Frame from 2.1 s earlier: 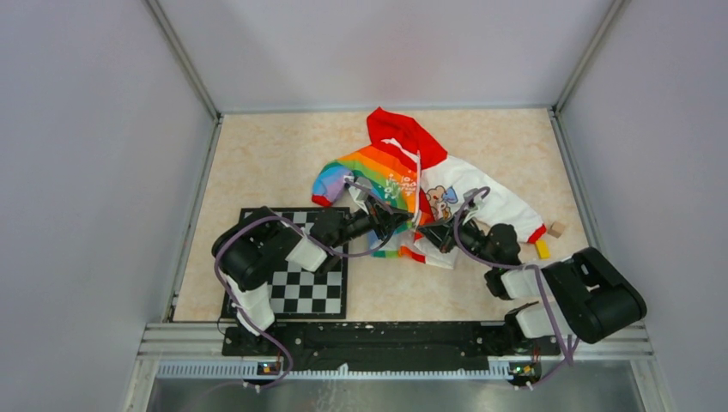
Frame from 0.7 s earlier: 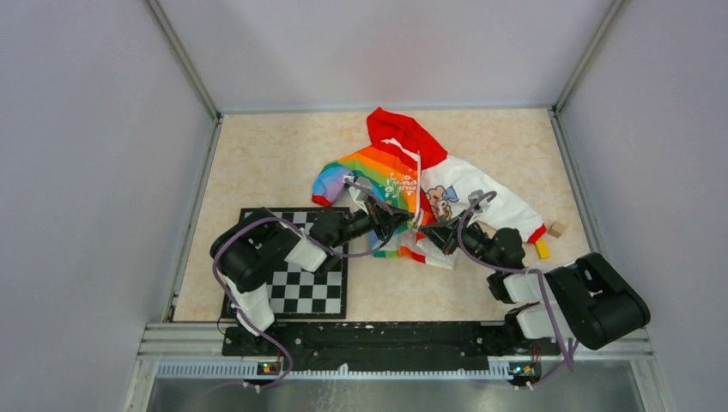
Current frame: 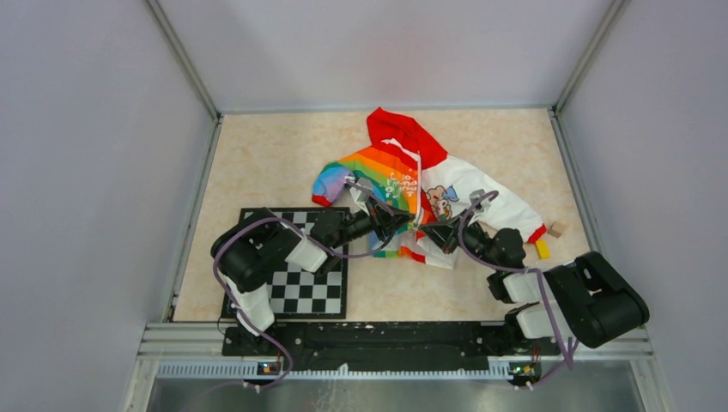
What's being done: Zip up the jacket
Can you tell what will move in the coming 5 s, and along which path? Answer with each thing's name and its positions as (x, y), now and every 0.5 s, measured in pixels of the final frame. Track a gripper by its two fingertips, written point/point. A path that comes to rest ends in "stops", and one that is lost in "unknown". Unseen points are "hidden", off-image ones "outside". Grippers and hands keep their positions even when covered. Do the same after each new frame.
robot's left gripper: (415, 215)/(415, 215) (415, 215)/(415, 215) (414, 219)/(414, 219) (414, 221)/(414, 221) (413, 235)/(413, 235) (412, 242)/(412, 242) (409, 252)/(409, 252) stops
robot's right gripper: (420, 224)/(420, 224) (421, 221)/(421, 221) (424, 217)/(424, 217) (424, 212)/(424, 212) (422, 215)/(422, 215) (422, 228)/(423, 228) (426, 238)/(439, 240) (414, 259)/(425, 260) (412, 248)/(418, 249) (412, 253)/(418, 254) (411, 253)/(414, 254)

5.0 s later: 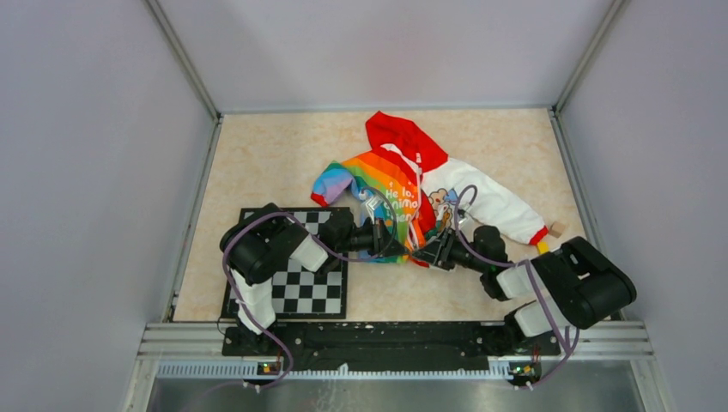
robot's left gripper: (409, 251)/(409, 251) (409, 251)/(409, 251) (409, 251)/(409, 251) (411, 255)/(411, 255) (413, 254)/(413, 254) (413, 255)/(413, 255) (403, 253)/(414, 257) (398, 244)/(409, 246) (406, 265)/(413, 247) (411, 246)/(413, 233) (412, 236)/(413, 229)
robot's right gripper: (411, 254)/(414, 255) (412, 255)/(412, 255) (410, 258)/(410, 258) (415, 253)/(415, 253) (409, 241)/(409, 241) (411, 236)/(411, 236) (416, 232)/(416, 232) (417, 234)/(417, 234) (419, 226)/(419, 226) stops

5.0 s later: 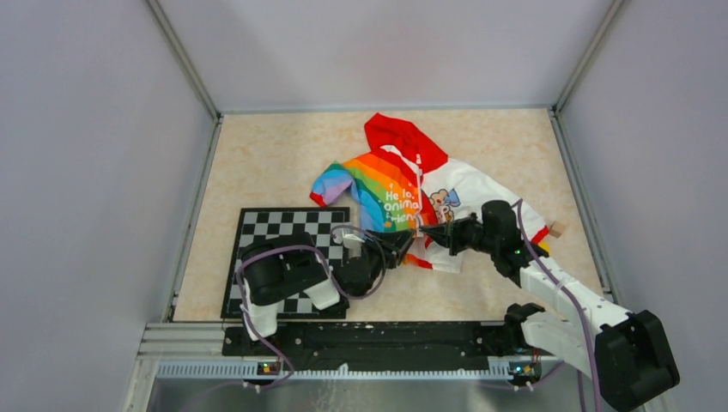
robot's left gripper: (412, 235)/(413, 229) (414, 236)/(414, 236) (409, 249)/(409, 249) (411, 262)/(411, 262) (401, 266)/(401, 266) (401, 269)/(401, 269) (400, 269)/(400, 269) (400, 269)/(417, 266) (402, 281)/(423, 283) (421, 238)/(444, 252) (344, 140)/(372, 172)
robot's right gripper: (421, 228)/(421, 228) (422, 235)/(422, 235) (419, 236)/(419, 236) (414, 225)/(414, 225) (406, 197)/(406, 197) (411, 163)/(411, 163) (409, 145)/(409, 145) (414, 134)/(420, 146) (423, 176)/(452, 179) (504, 188)/(539, 183) (609, 216)/(645, 205)

